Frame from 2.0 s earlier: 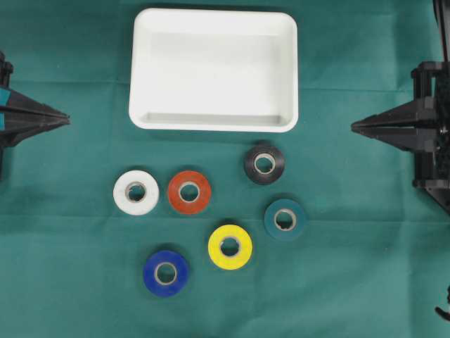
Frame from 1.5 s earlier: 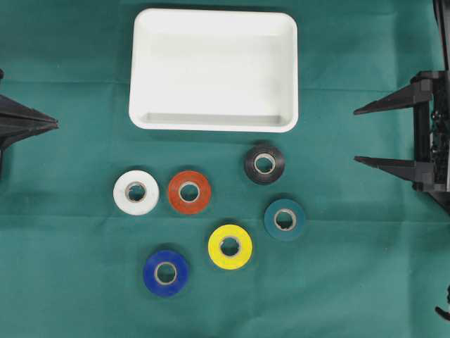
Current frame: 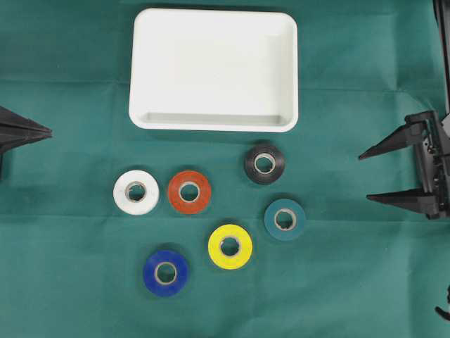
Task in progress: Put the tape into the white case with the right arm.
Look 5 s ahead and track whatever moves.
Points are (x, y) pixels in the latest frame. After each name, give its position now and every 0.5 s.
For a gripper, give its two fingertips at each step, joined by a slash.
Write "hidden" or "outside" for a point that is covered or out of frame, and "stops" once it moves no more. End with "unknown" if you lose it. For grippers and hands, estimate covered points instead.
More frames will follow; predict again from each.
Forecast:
teal tape roll: (285, 220) (285, 220) (285, 220) (285, 220) (285, 220) (285, 220) (284, 219) (280, 217) (280, 207) (275, 164) (270, 122)
robot's right gripper: (375, 198)/(365, 159) (349, 206)/(338, 168) (315, 214)/(304, 176) (283, 222)/(275, 185) (292, 218)/(289, 183) (286, 221)/(282, 187) (281, 220)/(278, 190) (279, 206)/(279, 202) (279, 201)/(279, 197) (276, 176)/(276, 171) (274, 104)/(276, 101)

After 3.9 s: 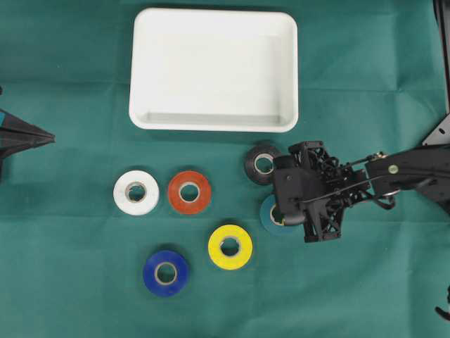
teal tape roll: (281, 215) (276, 172) (271, 129) (266, 101) (260, 96) (255, 92) stops
robot's right gripper: (279, 203)/(279, 199) (278, 189)/(278, 185) (274, 117)/(275, 114) (270, 90)/(272, 86) (270, 102)/(283, 77) (282, 109)/(297, 82) (325, 116)/(339, 88) (328, 137)/(338, 107) (337, 184)/(338, 151) (335, 196)/(332, 163) (284, 217)/(278, 183)

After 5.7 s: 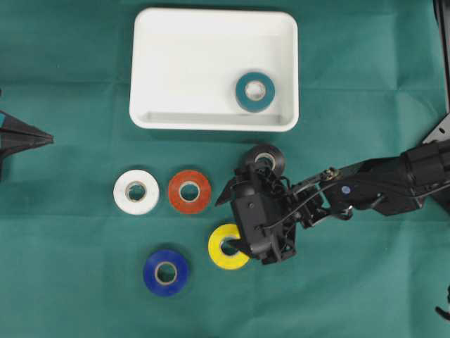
yellow tape roll: (230, 246) (231, 246) (231, 246) (231, 246) (231, 244) (233, 231) (233, 207) (227, 153) (235, 91) (249, 66) (262, 50)
robot's right gripper: (230, 242)/(223, 208) (225, 244)/(219, 210) (233, 240)/(228, 207) (228, 242)/(223, 209) (227, 231)/(226, 225) (229, 220)/(228, 215) (235, 199)/(234, 194) (228, 135)/(229, 130) (238, 74)/(241, 70) (259, 38)/(262, 34) (268, 36)/(270, 31)

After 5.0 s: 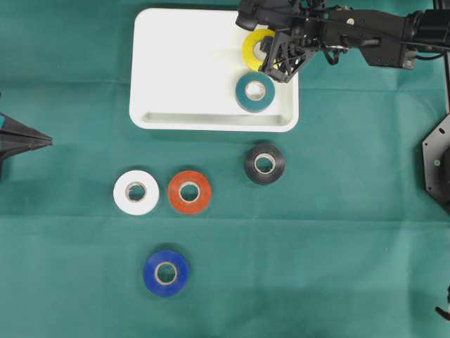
robot's right gripper: (267, 35)/(270, 31) (266, 41)/(275, 27) (275, 49)/(291, 25) (316, 71)/(330, 46) (351, 98)/(363, 72) (354, 131)/(360, 103) (363, 159)/(363, 129) (349, 173)/(347, 144) (302, 185)/(299, 156) (253, 202)/(249, 172) (210, 209)/(207, 180)

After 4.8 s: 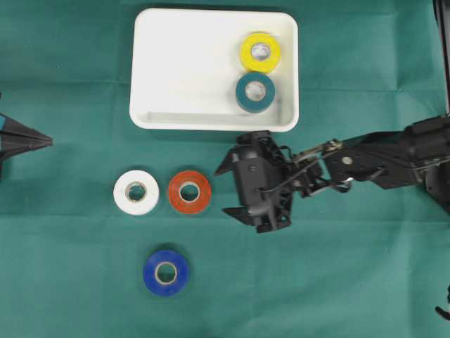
red tape roll: (189, 192) (189, 192) (189, 192) (189, 192) (189, 190) (191, 186) (193, 177) (194, 159) (199, 134) (210, 99) (212, 93)
robot's right gripper: (226, 207)/(222, 178) (192, 214)/(188, 185) (191, 214)/(188, 185) (196, 215)/(194, 187) (197, 208)/(195, 192) (196, 204)/(195, 197) (191, 199)/(191, 193) (198, 188)/(197, 182) (198, 143)/(198, 137) (209, 98)/(211, 93) (210, 97)/(212, 91)

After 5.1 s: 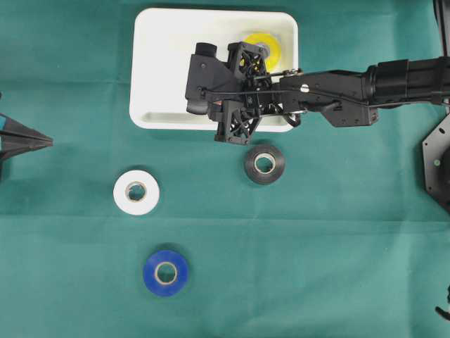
robot's right gripper: (209, 97)/(210, 92) (204, 111)/(214, 78) (235, 114)/(245, 80) (294, 131)/(301, 96) (351, 135)/(356, 103) (357, 149)/(360, 124) (363, 176)/(361, 150) (360, 178)/(357, 152) (316, 181)/(314, 155) (257, 187)/(256, 161) (191, 204)/(189, 178)

